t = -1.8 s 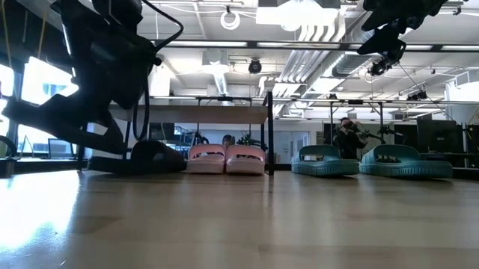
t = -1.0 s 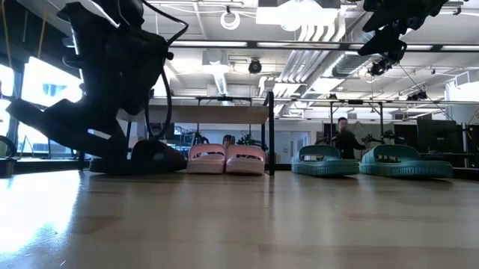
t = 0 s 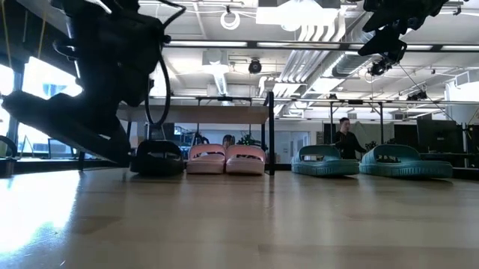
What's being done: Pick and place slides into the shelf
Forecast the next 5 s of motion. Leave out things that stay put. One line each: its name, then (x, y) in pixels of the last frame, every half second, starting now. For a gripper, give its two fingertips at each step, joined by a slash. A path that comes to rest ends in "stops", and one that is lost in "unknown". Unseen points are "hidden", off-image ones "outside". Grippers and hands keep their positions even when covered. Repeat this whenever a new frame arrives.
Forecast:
black slide sandal: (69, 129) (77, 143) (75, 159) (75, 159) (75, 159) (75, 159) (77, 159) (88, 159) (99, 158) (106, 158) (107, 158)
robot's left gripper: (107, 125)/(107, 125) (107, 133)/(103, 137) (104, 134)/(94, 142) (92, 110)/(83, 113) (81, 78)/(81, 77) (1, 146)/(2, 146) (17, 178)/(17, 178) (66, 173)/(67, 173) (84, 169)/(84, 169) (89, 168)/(89, 168) (88, 169)/(88, 169)
robot's right gripper: (363, 31)/(359, 53) (363, 31)/(359, 53) (363, 31)/(359, 53) (364, 30)/(360, 52) (374, 40)/(370, 61) (372, 42)/(368, 60) (369, 43)/(366, 57) stops

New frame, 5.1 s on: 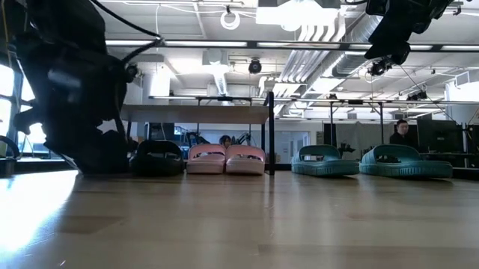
robot's left gripper: (87, 169)/(87, 169) (93, 140)/(93, 140) (133, 151)/(133, 151) (148, 165)/(148, 165) (152, 167)/(152, 167) (154, 164)/(154, 164) (155, 164)/(155, 164) (156, 150)/(156, 150) (76, 152)/(76, 152) (75, 158)/(75, 158) (76, 164)/(76, 164)

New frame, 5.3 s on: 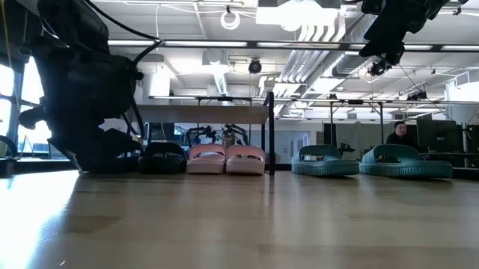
teal slide sandal: (325, 161) (325, 161) (325, 161) (325, 161) (325, 161) (325, 161) (325, 161) (327, 157) (346, 127) (357, 62) (297, 41)
robot's left gripper: (85, 167)/(85, 167) (87, 166)/(87, 166) (110, 144)/(110, 144) (129, 64)/(129, 64) outside outside outside outside outside outside outside
robot's right gripper: (365, 39)/(361, 54) (365, 38)/(361, 53) (354, 45)/(351, 56) (325, 119)/(325, 112) (318, 148)/(318, 135) (319, 153)/(320, 139) (322, 155)/(324, 148) (321, 153)/(321, 153) (341, 130)/(341, 130) (345, 88)/(345, 88) (282, 63)/(282, 63)

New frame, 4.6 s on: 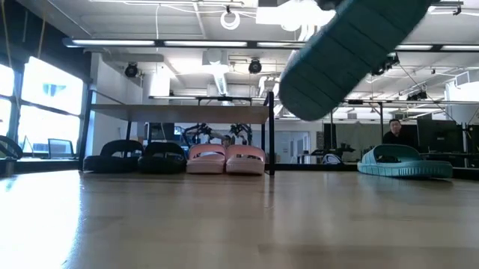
teal slide sandal: (357, 47) (281, 40) (254, 47) (245, 45) (241, 44) (242, 44) (246, 70) (269, 166) (274, 167) (278, 167) (278, 167)
robot's left gripper: outside outside outside outside outside outside outside outside (217, 4)/(215, 2) (196, 29)/(195, 28) (194, 30)/(193, 30)
robot's right gripper: (334, 75)/(334, 75) (269, 65)/(269, 65) (246, 76)/(246, 76) (235, 70)/(235, 70) (232, 68)/(232, 68) (233, 68)/(233, 68) (232, 67)/(232, 67) (233, 61)/(232, 65) (302, 34)/(295, 38) (326, 31)/(314, 32) (288, 125)/(285, 123)

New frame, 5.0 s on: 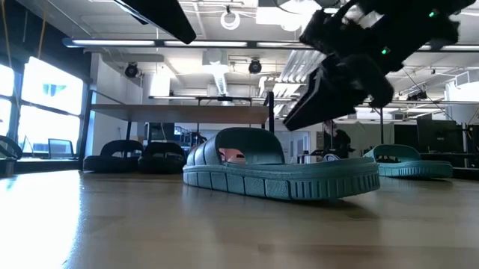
teal slide sandal: (278, 167) (278, 165) (278, 163) (258, 105) (228, 9) hidden (207, 57) (206, 64) (204, 76) (202, 86) (203, 91)
robot's left gripper: (194, 30)/(193, 30) (192, 30)/(192, 30) (153, 38)/(153, 38) outside outside (9, 17)/(9, 17) (125, 42)/(125, 42) (121, 59)/(121, 59) (116, 69)/(115, 69) (108, 75)/(108, 75) (105, 77)/(105, 77)
robot's right gripper: (288, 125)/(285, 123) (267, 145)/(266, 143) (257, 146)/(258, 145) (235, 107)/(236, 107) outside outside (222, 34)/(222, 34) (223, 68)/(223, 68) (225, 77)/(225, 77) (221, 84)/(221, 84) (221, 90)/(221, 90)

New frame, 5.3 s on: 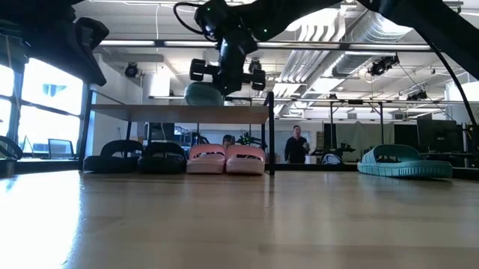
robot's right gripper: (223, 92)/(223, 92) (221, 94)/(227, 95) (216, 95)/(225, 96) (215, 71)/(225, 70) (231, 76)/(233, 75) (232, 88)/(232, 88) (227, 95)/(227, 95) (220, 95)/(220, 95) (263, 76)/(263, 76) (326, 76)/(326, 76) (385, 125)/(385, 125)

